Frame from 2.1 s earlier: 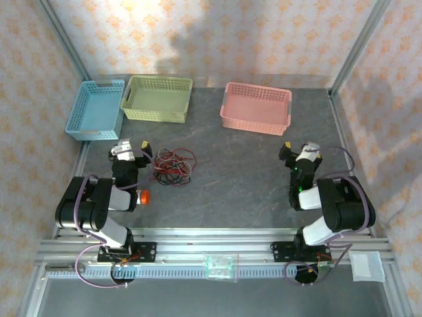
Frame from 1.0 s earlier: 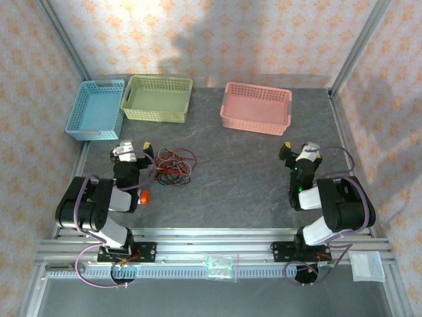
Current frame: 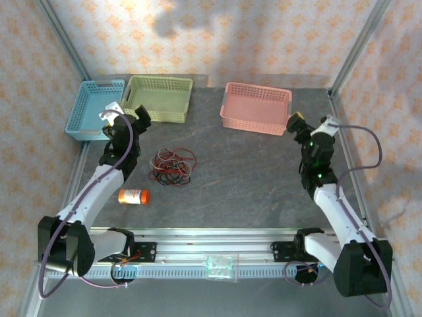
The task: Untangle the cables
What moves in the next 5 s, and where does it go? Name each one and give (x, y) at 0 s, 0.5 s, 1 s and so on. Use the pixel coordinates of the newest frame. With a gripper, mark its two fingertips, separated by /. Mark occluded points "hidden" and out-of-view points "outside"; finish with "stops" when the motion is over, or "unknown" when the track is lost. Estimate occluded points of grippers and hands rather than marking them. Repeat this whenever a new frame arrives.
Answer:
pink plastic basket: (256, 108) (256, 108) (256, 108) (256, 108) (260, 109) (273, 115) (288, 122) (297, 126) stops
robot's left gripper: (114, 122)/(137, 109) (146, 118)/(168, 110) (180, 123)/(201, 118) (194, 126)/(213, 121) (193, 127)/(213, 122) (194, 128)/(213, 122) (221, 136)/(241, 134) (216, 132)/(237, 129) (174, 103)/(194, 96) (181, 99)/(196, 97) (183, 101)/(190, 101)
robot's right gripper: (299, 115)/(320, 126) (279, 109)/(299, 118) (243, 117)/(264, 112) (243, 123)/(261, 114) (247, 124)/(257, 119) (251, 121)/(253, 120) (264, 121)/(266, 121) (263, 118)/(278, 119) (242, 118)/(258, 118) (239, 125)/(254, 126) (241, 125)/(254, 126)

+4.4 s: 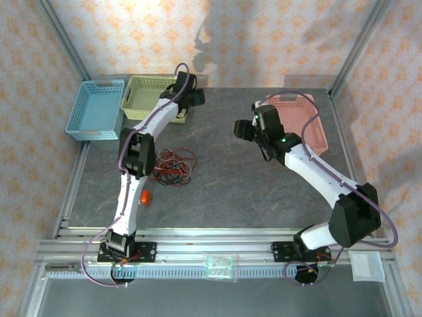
green plastic basket: (158, 99) (158, 99) (158, 99) (182, 109) (206, 119) (219, 127) (228, 135) (228, 135) (228, 135) (229, 133) (229, 130)
robot's left gripper: (182, 99)/(198, 96) (181, 101)/(190, 101) (186, 103)/(189, 103) (194, 106)/(195, 106) (226, 129)/(226, 130) (241, 154)/(241, 155) (232, 143)/(242, 155) (165, 123)/(182, 121) (149, 129)/(161, 120) (154, 129)/(165, 120) (157, 132)/(169, 124)
robot's right gripper: (238, 125)/(253, 126) (241, 125)/(254, 126) (243, 124)/(254, 125) (252, 124)/(262, 126) (275, 119)/(286, 124) (287, 120)/(297, 126) (275, 126)/(288, 130) (250, 121)/(262, 120) (243, 118)/(252, 116) (246, 122)/(248, 121) (253, 123)/(256, 123)

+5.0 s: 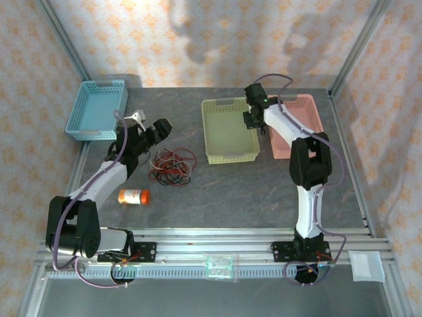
green plastic basket: (229, 130) (229, 130) (228, 130) (231, 130) (234, 131) (240, 131) (243, 132) stops
blue plastic basket: (97, 110) (97, 110) (97, 110) (97, 110) (97, 110) (97, 110) (97, 110) (97, 110) (97, 110) (98, 110) (106, 112)
robot's left gripper: (157, 132)/(169, 124) (162, 134)/(174, 125) (159, 130)/(171, 122) (159, 131)/(171, 123) (176, 135)/(189, 129) (183, 139)/(197, 133) (173, 128)/(188, 122) (124, 110)/(138, 102) (108, 105)/(121, 99) (114, 114)/(122, 112) (125, 113)/(126, 113)
robot's right gripper: (253, 123)/(256, 123) (255, 127)/(263, 126) (250, 127)/(258, 127) (251, 129)/(254, 128) (254, 130)/(255, 129) (265, 131)/(266, 131) (259, 124)/(271, 123) (217, 126)/(231, 122) (187, 129)/(200, 126) (187, 129)/(200, 126) (191, 127)/(203, 125)

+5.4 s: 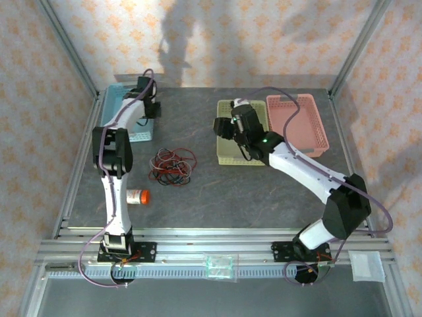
pink plastic basket: (297, 126) (297, 126) (297, 126) (297, 126) (297, 126) (292, 125) (284, 115) (281, 107) stops
green plastic basket: (243, 132) (243, 132) (243, 132) (244, 132) (245, 132) (239, 131) (233, 124) (232, 116) stops
blue plastic basket: (128, 113) (161, 111) (175, 118) (181, 121) (182, 121) (182, 122) (182, 121) (184, 114) (185, 110) stops
robot's left gripper: (151, 114)/(151, 114) (183, 112)/(184, 112) (200, 122)/(201, 122) (204, 127)/(209, 126) (195, 126)/(207, 123) (195, 122)/(206, 118) (203, 119)/(213, 116) (208, 108)/(215, 105) (203, 105)/(214, 101) (181, 113)/(195, 110) (197, 152)/(202, 151)
robot's right gripper: (217, 122)/(229, 123) (232, 121)/(244, 122) (246, 121)/(258, 125) (266, 125)/(284, 132) (261, 128)/(278, 131) (261, 125)/(267, 126) (254, 113)/(257, 113) (254, 103)/(255, 103) (248, 93)/(259, 95) (245, 116)/(255, 116) (245, 150)/(252, 151)

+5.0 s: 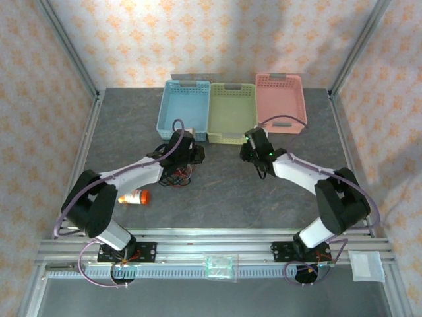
red cable: (172, 168) (172, 168) (172, 168) (172, 168) (175, 169) (184, 171) (192, 173) (205, 178) (218, 182) stops
white cable: (171, 166) (171, 166) (171, 166) (171, 166) (175, 166) (183, 168) (192, 170) (205, 174) (217, 178) stops
black cable: (171, 172) (171, 172) (171, 172) (171, 172) (174, 173) (182, 175) (190, 176) (202, 180) (214, 184) stops
robot's left gripper: (197, 152)/(202, 151) (204, 146)/(207, 146) (210, 137)/(212, 137) (170, 133)/(175, 131) (145, 159)/(152, 153) (147, 165)/(156, 156) (161, 166)/(172, 159) (196, 170)/(207, 167) (183, 162)/(195, 157) (172, 154)/(183, 149) (166, 139)/(179, 133)
robot's right gripper: (245, 150)/(252, 151) (247, 137)/(253, 139) (247, 132)/(255, 135) (216, 127)/(232, 128) (171, 165)/(185, 159) (173, 165)/(184, 159) (209, 132)/(223, 131) (231, 137)/(242, 139) (220, 134)/(229, 137) (217, 130)/(226, 132) (224, 127)/(235, 129)

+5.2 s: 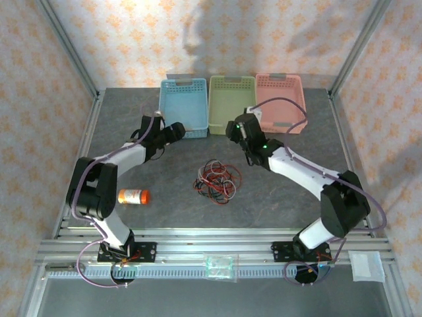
white cable: (217, 178) (217, 178) (217, 178) (217, 178) (217, 178) (217, 178) (217, 178) (218, 177) (219, 174) (220, 172) (221, 169)
robot's left gripper: (168, 135)/(182, 129) (172, 125)/(186, 119) (171, 132)/(187, 128) (170, 168)/(187, 164) (160, 169)/(169, 160) (159, 169)/(168, 160) (159, 170)/(168, 161) (174, 172)/(186, 167) (196, 172)/(208, 169) (205, 163)/(218, 159) (201, 167)/(215, 164)
robot's right gripper: (232, 125)/(244, 128) (242, 130)/(255, 133) (228, 146)/(251, 146) (210, 173)/(226, 169) (196, 172)/(205, 169) (197, 171)/(203, 169) (200, 170)/(200, 170) (206, 160)/(206, 160) (218, 155)/(218, 155) (216, 149)/(216, 149) (220, 131)/(220, 131)

